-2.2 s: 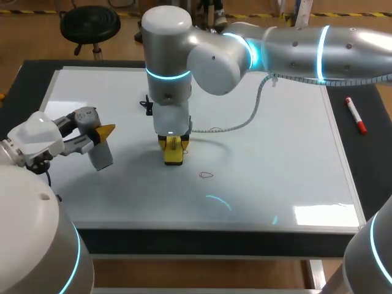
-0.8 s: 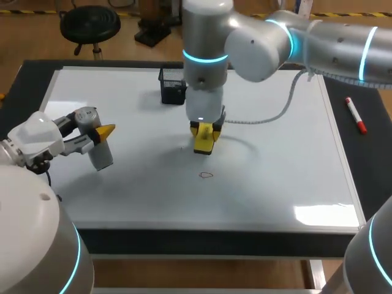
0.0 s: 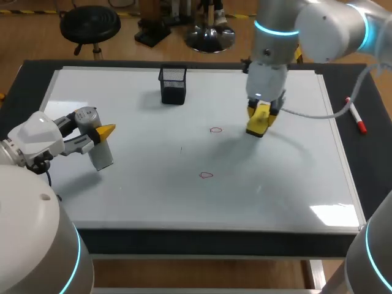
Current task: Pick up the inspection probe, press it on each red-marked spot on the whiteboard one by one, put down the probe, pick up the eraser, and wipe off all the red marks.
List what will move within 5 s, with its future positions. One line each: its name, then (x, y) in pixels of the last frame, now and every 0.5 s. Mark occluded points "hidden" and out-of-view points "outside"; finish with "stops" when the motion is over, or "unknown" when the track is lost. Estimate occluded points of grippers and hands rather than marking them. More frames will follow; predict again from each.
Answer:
gray inspection probe: (95, 138) (95, 138) (95, 138) (97, 138) (103, 134) (127, 115) (162, 105) (193, 103) (208, 102) (213, 103) (216, 104)
yellow whiteboard eraser: (261, 121) (294, 124) (301, 127) stops
robot's left gripper: (99, 118) (99, 118) (99, 118) (99, 118) (108, 113) (134, 96) (171, 88) (206, 88) (221, 87) (226, 88) (227, 90)
robot's right gripper: (261, 120) (295, 123) (303, 126) stops

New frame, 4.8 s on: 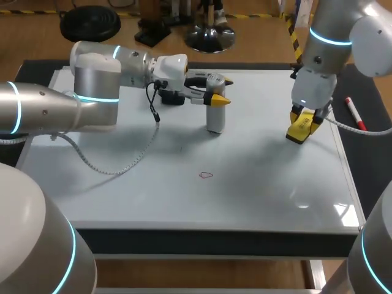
gray inspection probe: (216, 104) (216, 104) (216, 104) (213, 93) (210, 75) (208, 56) (209, 41) (211, 35) stops
yellow whiteboard eraser: (302, 127) (302, 127) (302, 127) (302, 127) (302, 127) (302, 127) (302, 127) (302, 127) (302, 127) (298, 128) (269, 129)
robot's left gripper: (227, 90) (228, 90) (228, 89) (227, 85) (220, 65) (221, 42) (221, 27) (223, 19) stops
robot's right gripper: (304, 126) (304, 126) (304, 126) (304, 126) (304, 126) (304, 126) (304, 126) (304, 126) (304, 126) (302, 127) (272, 127)

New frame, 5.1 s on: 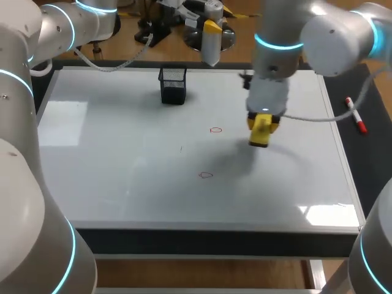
yellow whiteboard eraser: (262, 130) (242, 128) (221, 127) (213, 126) (221, 127) (231, 129) (247, 124) (266, 111) (283, 102) (290, 98) (290, 98)
robot's right gripper: (263, 128) (230, 129) (212, 124) (208, 125) (217, 127) (231, 129) (245, 127) (267, 110) (288, 98) (291, 97) (291, 97)

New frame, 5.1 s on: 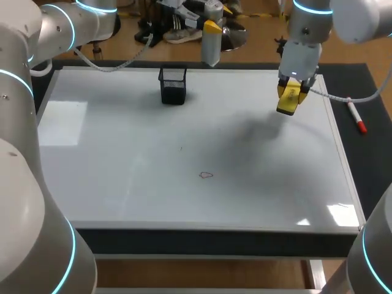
gray inspection probe: (212, 33) (216, 43) (216, 59) (211, 80) (206, 104) (207, 126) (208, 136) (207, 144) (206, 148) stops
robot's left gripper: (224, 20) (227, 29) (227, 46) (220, 71) (216, 94) (218, 118) (218, 129) (219, 136) (217, 141) stops

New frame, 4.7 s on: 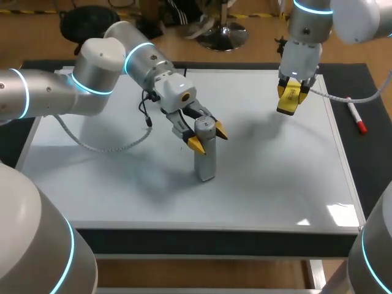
gray inspection probe: (205, 149) (206, 148) (193, 129) (180, 116) (167, 109) (147, 102) (127, 95) (118, 92) stops
yellow whiteboard eraser: (290, 98) (290, 98) (290, 98) (290, 98) (290, 98) (290, 98) (290, 98) (290, 98) (290, 99) (283, 106) (259, 128)
robot's left gripper: (215, 142) (215, 141) (204, 123) (190, 106) (176, 101) (153, 92) (133, 84) (126, 82) stops
robot's right gripper: (291, 97) (291, 97) (291, 97) (291, 97) (291, 98) (291, 98) (291, 98) (291, 98) (291, 98) (285, 105) (260, 126)

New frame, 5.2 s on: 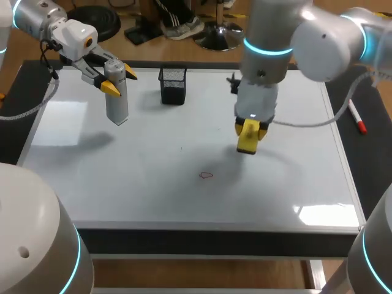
yellow whiteboard eraser: (249, 136) (225, 153) (211, 164) (201, 171) (200, 173) (209, 173) (222, 171) (225, 164) (225, 153) (224, 143) (232, 121)
robot's right gripper: (251, 134) (226, 149) (208, 162) (200, 166) (198, 171) (208, 170) (224, 169) (225, 155) (224, 145) (223, 143) (230, 120)

